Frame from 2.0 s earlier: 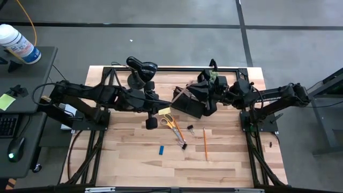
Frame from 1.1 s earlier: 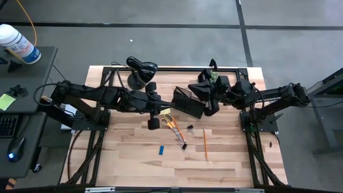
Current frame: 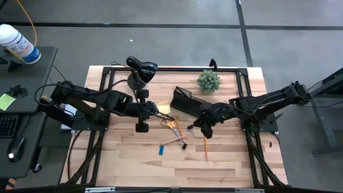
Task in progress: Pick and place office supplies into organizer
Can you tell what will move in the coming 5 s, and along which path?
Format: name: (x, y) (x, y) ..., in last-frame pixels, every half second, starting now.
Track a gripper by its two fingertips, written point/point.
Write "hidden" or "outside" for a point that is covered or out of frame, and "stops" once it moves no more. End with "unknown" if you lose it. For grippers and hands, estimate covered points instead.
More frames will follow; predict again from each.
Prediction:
light wooden pencil: (173, 140) (173, 140) (173, 140) (173, 140) (173, 140) (175, 137) (184, 123) (187, 103) (187, 95) (187, 96) (187, 97)
robot's left gripper: (154, 112)/(154, 112) (146, 123)/(146, 123) (144, 128)/(144, 128) (144, 128)/(144, 128) (144, 127)/(144, 128) (144, 127)/(144, 127) (138, 128)/(138, 128) (139, 126)/(139, 126) stops
robot's right gripper: (193, 126)/(194, 124) (188, 139)/(188, 135) (189, 141)/(188, 136) (186, 139)/(184, 134) (186, 138)/(184, 134) (186, 137)/(185, 136) (195, 126)/(195, 126) (205, 98)/(205, 98) (200, 99)/(200, 99) (200, 101)/(201, 101) (197, 100)/(198, 100)

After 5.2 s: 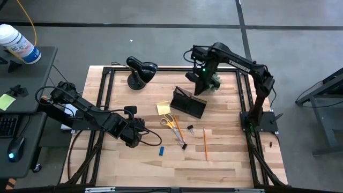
robot's left gripper: (140, 124)/(140, 124) (141, 123)/(141, 123) (141, 123)/(141, 123) (142, 124)/(142, 124) (143, 124)/(143, 124) (144, 122)/(144, 122) (143, 123)/(143, 123) (144, 125)/(144, 125) (150, 122)/(150, 122) (156, 112)/(156, 112) (156, 114)/(156, 114)
robot's right gripper: (197, 97)/(197, 97) (192, 97)/(192, 98) (191, 97)/(191, 97) (189, 97)/(191, 97) (193, 92)/(195, 92) (203, 104)/(204, 104) (215, 125)/(216, 124) (208, 127)/(208, 127) (203, 124)/(206, 123) (201, 126)/(204, 125) (204, 128)/(208, 128)

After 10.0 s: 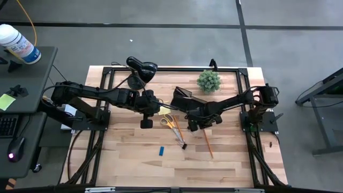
orange pencil: (208, 143) (208, 143) (204, 132) (195, 97) (190, 81) (187, 84) (185, 90) (186, 94) stops
robot's right gripper: (202, 129)/(203, 129) (203, 127)/(203, 127) (203, 117)/(203, 117) (198, 79)/(198, 79) (194, 71)/(194, 71) (193, 77)/(193, 77) (188, 85)/(188, 85) (186, 87)/(188, 86) (190, 84)/(192, 83) (190, 109)/(192, 107) (189, 134)/(190, 133)

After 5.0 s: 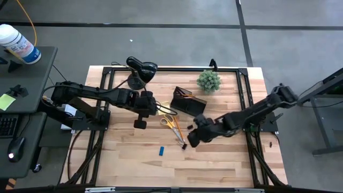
robot's left gripper: (152, 113)/(152, 113) (148, 114)/(148, 114) (139, 115)/(139, 115) (140, 115)/(140, 115) (141, 113)/(141, 113) stops
robot's right gripper: (189, 134)/(190, 133) (182, 143)/(184, 142) (186, 138)/(189, 137) (188, 130)/(192, 129) (188, 133)/(192, 131) (188, 131)/(192, 129) (188, 132)/(192, 129) (188, 134)/(191, 131) (186, 137)/(189, 134) (186, 134)/(190, 132) (190, 135)/(193, 132)

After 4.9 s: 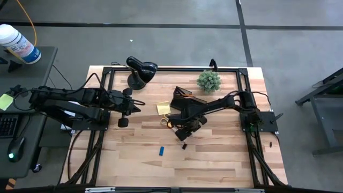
robot's right gripper: (190, 134)/(194, 132) (191, 137)/(193, 136) (191, 135)/(191, 135) (190, 132)/(190, 132) (185, 113)/(185, 113) (182, 105)/(182, 105) (179, 104)/(179, 104) (181, 105)/(181, 105) (180, 106)/(182, 105) (174, 111)/(176, 108) (181, 141)/(182, 138)

